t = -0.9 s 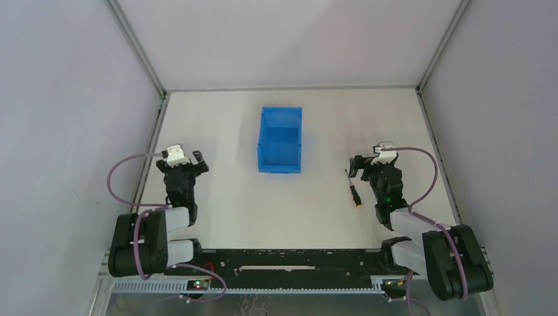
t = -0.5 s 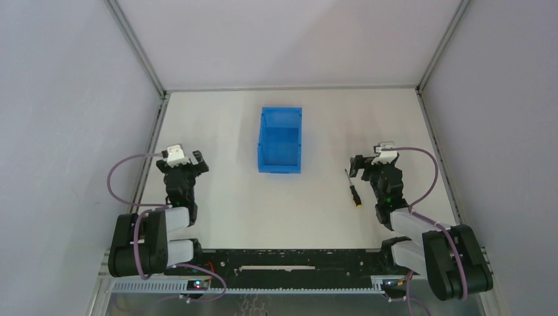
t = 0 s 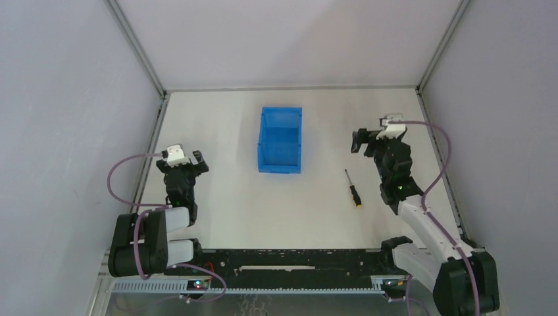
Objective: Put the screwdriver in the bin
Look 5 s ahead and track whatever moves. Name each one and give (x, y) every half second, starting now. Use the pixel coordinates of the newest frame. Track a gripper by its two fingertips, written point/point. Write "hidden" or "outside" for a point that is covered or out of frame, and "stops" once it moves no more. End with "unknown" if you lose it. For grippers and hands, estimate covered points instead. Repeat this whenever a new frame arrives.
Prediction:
black and yellow screwdriver: (353, 188) (353, 188) (353, 188) (353, 188) (353, 188) (353, 188) (352, 188) (352, 189) (355, 162) (365, 125) (360, 113)
right gripper: (354, 151)/(368, 155) (365, 116)/(383, 121) (367, 110)/(386, 114) (361, 119)/(379, 122) (349, 147)/(367, 148) (346, 175)/(363, 175) (347, 189)/(357, 189) (350, 190)/(356, 190) (353, 165)/(359, 165) (362, 129)/(368, 129) (357, 118)/(363, 118)

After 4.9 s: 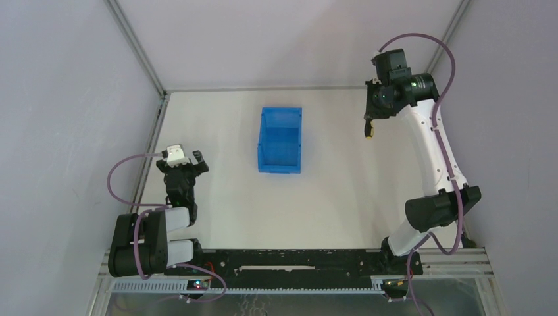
black and yellow screwdriver: (368, 113) (321, 112) (299, 115) (287, 129) (284, 142) (282, 148) stops
right gripper: (365, 118)/(371, 118) (318, 117)/(324, 117) (297, 119)/(303, 119) (285, 130)/(291, 130) (281, 144)/(287, 144) (274, 151)/(290, 150) (270, 142)/(288, 141) (267, 132)/(286, 131) (267, 114)/(286, 114) (285, 110)/(303, 110) (323, 107)/(341, 108)

